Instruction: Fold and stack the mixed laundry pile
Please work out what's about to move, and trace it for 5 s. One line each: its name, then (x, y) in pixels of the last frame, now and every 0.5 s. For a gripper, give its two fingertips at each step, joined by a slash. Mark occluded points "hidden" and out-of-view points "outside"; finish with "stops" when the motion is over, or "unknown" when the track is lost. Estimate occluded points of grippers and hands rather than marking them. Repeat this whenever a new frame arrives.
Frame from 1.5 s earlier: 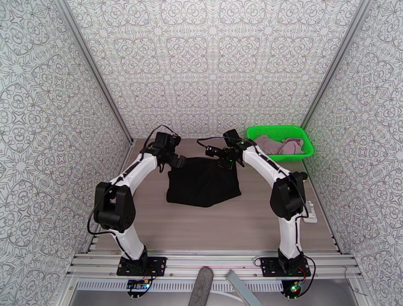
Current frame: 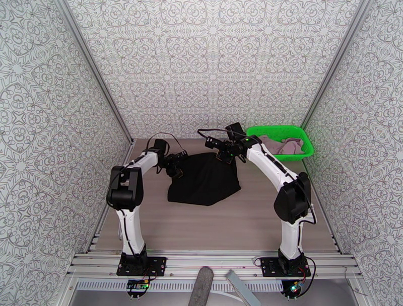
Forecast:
black garment: (204, 179) (202, 172) (200, 164) (202, 158) (205, 152) (205, 165) (201, 198) (204, 197) (209, 188) (211, 193) (210, 198)
left gripper: (180, 177)/(178, 174) (173, 162)/(173, 160) (166, 147)/(167, 145) (169, 140)/(170, 137) (172, 132)/(172, 130) (159, 143)/(160, 140) (160, 153)/(161, 150) (175, 169)/(176, 166) (182, 167)/(182, 164) (185, 179)/(185, 177) (181, 197)/(181, 195)
right gripper: (219, 158)/(220, 156) (223, 155)/(224, 152) (227, 151)/(227, 149) (227, 141)/(227, 139) (227, 131)/(227, 128) (241, 146)/(241, 143) (239, 162)/(240, 159) (229, 166)/(229, 163) (230, 164)/(230, 161) (236, 174)/(236, 171) (236, 194)/(236, 192)

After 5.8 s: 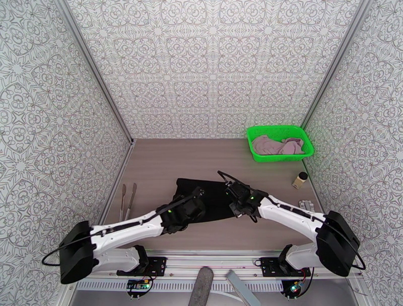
black garment: (210, 201) (210, 201) (210, 201) (210, 201) (210, 201) (210, 201) (209, 201) (210, 201) (219, 201) (224, 196) (221, 198)
left gripper: (184, 215)/(183, 213) (202, 216)/(201, 208) (212, 213)/(210, 206) (177, 200)/(178, 193) (184, 207)/(185, 200) (188, 204)/(189, 197) (189, 197)/(190, 189) (189, 196)/(189, 188) (215, 203)/(216, 195) (225, 201)/(226, 194) (208, 200)/(208, 192)
right gripper: (236, 212)/(236, 209) (237, 215)/(237, 212) (236, 211)/(236, 204) (239, 204)/(239, 197) (239, 203)/(239, 197) (240, 201)/(240, 197) (240, 199)/(240, 196) (242, 200)/(242, 197) (248, 195)/(248, 193) (248, 183)/(247, 180) (241, 182)/(240, 179)

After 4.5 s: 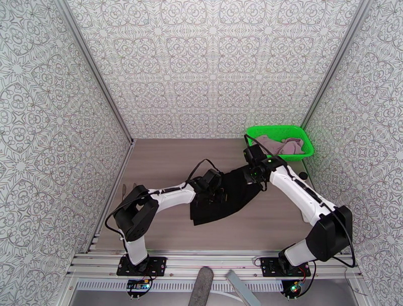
black garment: (224, 196) (221, 198) (217, 198) (217, 198) (215, 198) (214, 198) (211, 198) (209, 198) (209, 198) (204, 186) (201, 171)
left gripper: (225, 201)/(226, 194) (208, 200)/(208, 192) (201, 207)/(201, 201) (204, 206)/(204, 200) (202, 208)/(202, 201) (194, 203)/(194, 197) (191, 203)/(192, 196) (207, 216)/(209, 208) (214, 221)/(216, 215) (197, 201)/(198, 198) (182, 174)/(183, 170)
right gripper: (248, 183)/(247, 180) (241, 182)/(240, 179) (228, 181)/(227, 178) (209, 189)/(208, 186) (207, 191)/(206, 188) (210, 197)/(209, 194) (208, 203)/(207, 199) (212, 188)/(212, 182) (229, 192)/(229, 186) (232, 197)/(232, 191) (229, 194)/(229, 187)

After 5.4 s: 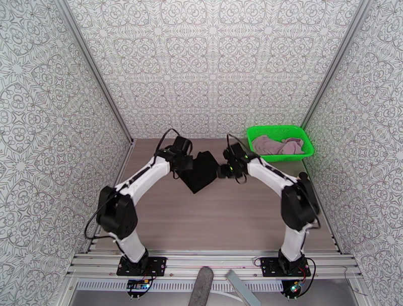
black garment: (201, 171) (202, 171) (199, 166) (190, 157) (187, 154) stops
pink tank top: (278, 146) (278, 146) (278, 146) (278, 146) (278, 146) (278, 146) (278, 146) (278, 146) (278, 146) (270, 150) (259, 155)
left gripper: (191, 168)/(191, 161) (195, 181)/(195, 176) (188, 180)/(188, 177) (175, 170)/(176, 166) (171, 165)/(172, 161) (175, 149)/(175, 144) (174, 149)/(173, 144) (164, 165)/(162, 159) (158, 178)/(156, 174) (158, 182)/(156, 177) (159, 183)/(157, 178)
right gripper: (219, 174)/(219, 169) (219, 174)/(218, 168) (213, 173)/(213, 169) (203, 165)/(203, 161) (198, 162)/(198, 157) (229, 133)/(229, 127) (255, 142)/(255, 136) (258, 150)/(259, 143) (262, 151)/(262, 148) (259, 145)/(259, 141) (253, 136)/(254, 132)

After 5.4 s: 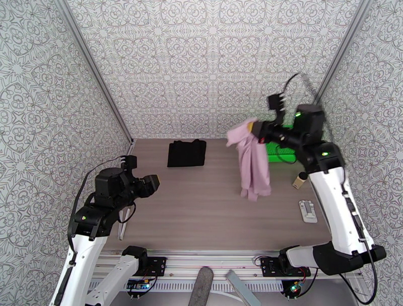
pink tank top: (251, 159) (215, 176) (234, 167) (218, 180) (203, 194) stops
left gripper: (159, 184)/(158, 179) (161, 185)/(160, 181) (164, 184)/(162, 180) (164, 184)/(163, 179) (165, 184)/(164, 179) (184, 185)/(184, 179) (193, 182)/(191, 178) (199, 176)/(194, 176) (199, 174)/(196, 174) (196, 170)/(194, 170) (191, 169)/(188, 169)
right gripper: (249, 128)/(249, 125) (213, 160)/(213, 157) (234, 145)/(235, 142) (207, 178)/(206, 174) (179, 211)/(177, 207) (219, 181)/(219, 175) (228, 182)/(228, 176) (228, 191)/(228, 185) (233, 192)/(233, 186) (242, 183)/(242, 177) (240, 178)/(240, 172)

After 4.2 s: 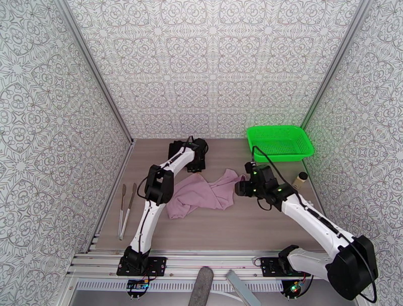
pink tank top: (202, 194) (201, 192) (201, 192) (201, 192) (201, 192) (207, 186) (222, 173) (201, 181) (216, 123) (212, 167) (212, 191)
left gripper: (198, 173)/(196, 173) (195, 169)/(192, 169) (189, 170)/(187, 170) (188, 172)/(185, 172) (185, 173)/(183, 173) (172, 166)/(170, 165) (149, 149)/(147, 145) (157, 135)/(156, 132) (159, 106)/(158, 103) (165, 169)/(164, 166) (161, 214)/(159, 212)
right gripper: (236, 191)/(236, 185) (243, 180)/(243, 174) (239, 178)/(239, 172) (238, 178)/(238, 173) (241, 178)/(241, 176) (253, 170)/(253, 167) (279, 152)/(280, 149) (264, 147)/(264, 144) (261, 114)/(261, 111) (256, 167)/(256, 164) (252, 209)/(252, 206)

